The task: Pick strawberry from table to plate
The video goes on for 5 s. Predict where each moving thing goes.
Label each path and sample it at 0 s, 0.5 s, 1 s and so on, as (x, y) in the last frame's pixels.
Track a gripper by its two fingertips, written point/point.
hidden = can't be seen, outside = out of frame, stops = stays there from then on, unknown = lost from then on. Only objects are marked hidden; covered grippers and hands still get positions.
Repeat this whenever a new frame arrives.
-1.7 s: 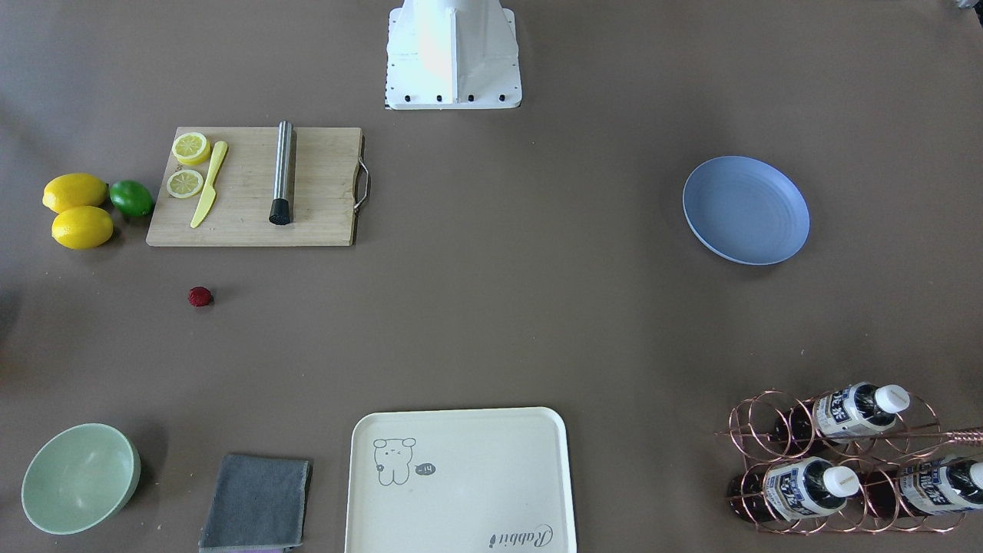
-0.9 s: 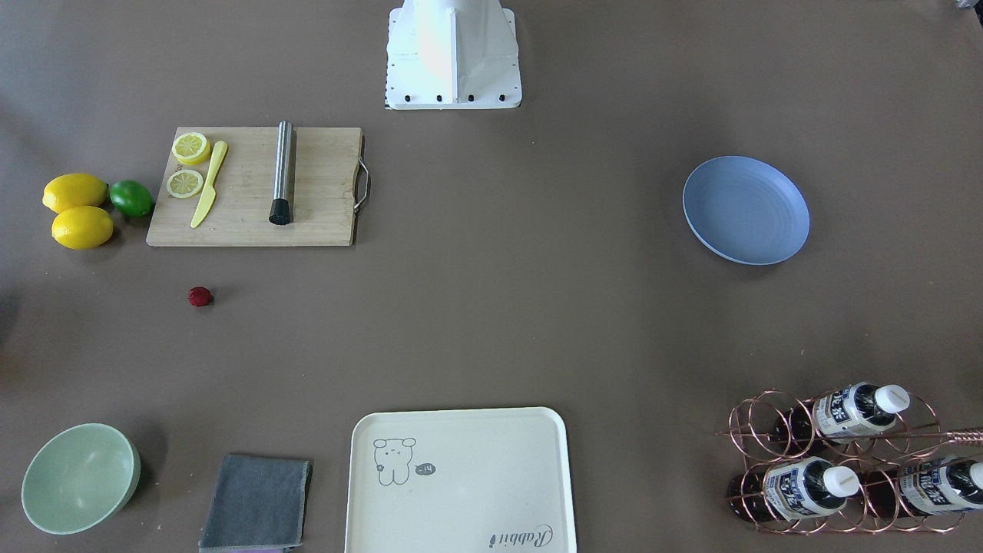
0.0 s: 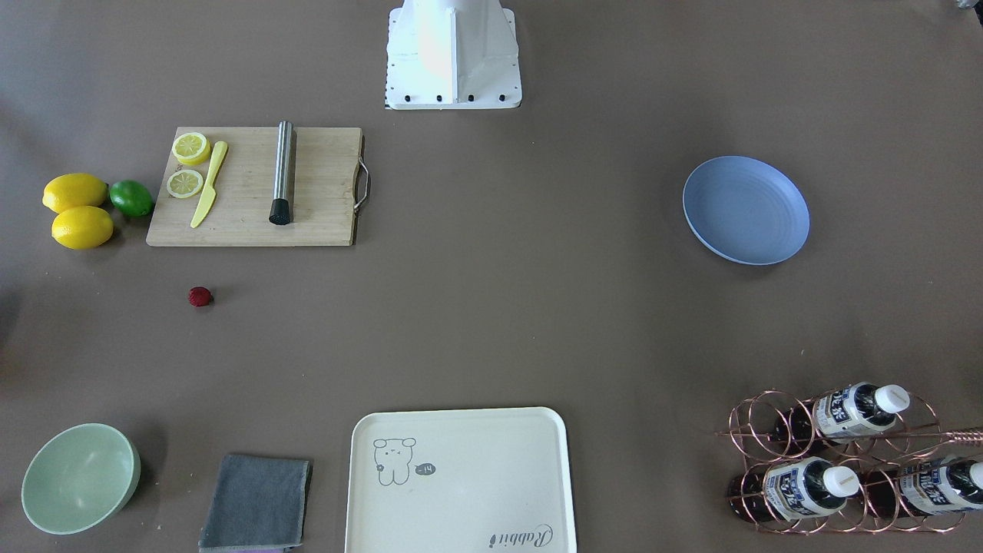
blue plate: (746, 210) (746, 210) (746, 210) (746, 210) (746, 210) (746, 210) (746, 210) (746, 210) (746, 210) (736, 210) (685, 228)
robot's left gripper: outside outside outside outside/(978, 221) (936, 239)/(884, 219) (861, 240)/(818, 223) (840, 235)/(803, 220) (827, 233)/(795, 219) (805, 229)/(792, 223) (795, 226)/(792, 225) (754, 234)/(752, 233)

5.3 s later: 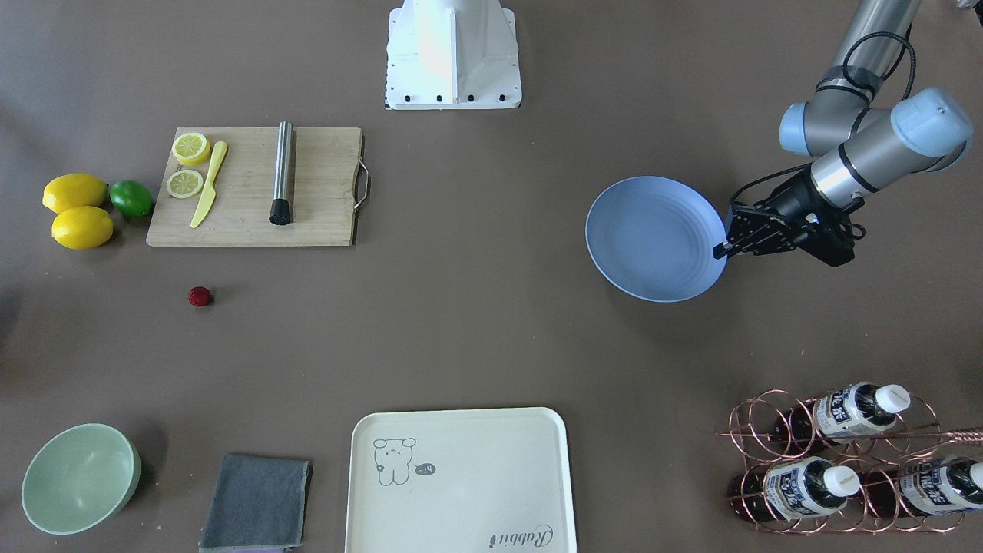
blue plate: (656, 238) (586, 249) (516, 260) (456, 269) stops
robot's left gripper: (714, 258)/(712, 257) (613, 281)/(611, 280) (533, 273)/(530, 272) (523, 279)/(520, 278) (603, 302)/(562, 287) (761, 309)/(710, 289) (932, 297)/(874, 273) outside outside outside outside
robot's right gripper: outside outside outside outside outside (28, 267)/outside (182, 293)/(124, 289) (227, 289)/(171, 286) (241, 287)/(186, 285) (237, 289)/(181, 289) (229, 297)/(175, 299)

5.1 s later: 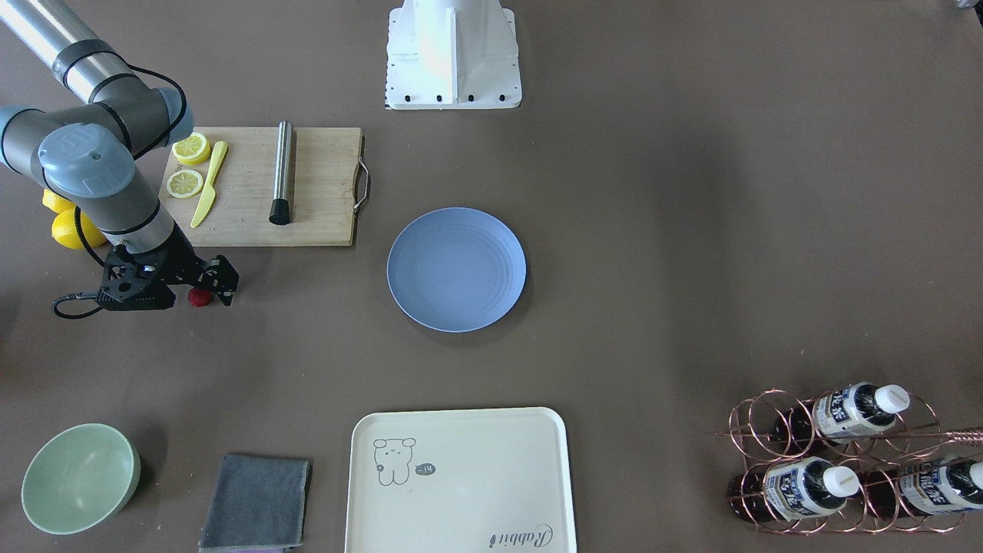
red strawberry: (200, 296) (200, 294) (201, 292) (257, 286) (328, 277) (436, 263) (455, 265) (459, 269) stops
robot's right gripper: (228, 301)/(176, 303) (220, 303)/(193, 304) (217, 299)/(199, 300) (269, 298)/(251, 295) (362, 277)/(345, 271) (450, 272)/(435, 264) (466, 277)/(451, 269) (464, 278)/(448, 271) (471, 285)/(432, 267) (421, 319)/(370, 294) (210, 343)/(145, 328)

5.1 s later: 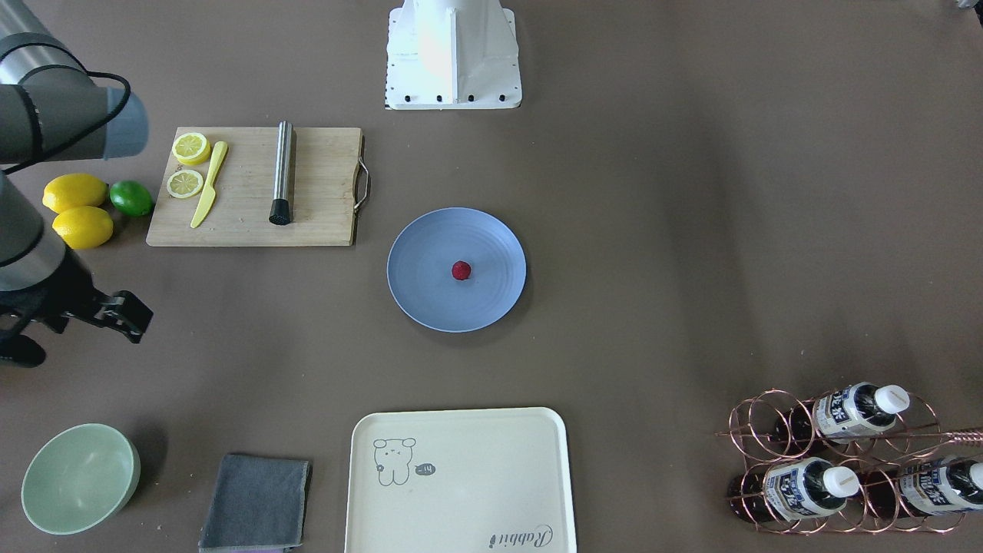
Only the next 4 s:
robot's right gripper: (143, 336)/(73, 327) outside outside outside outside stops

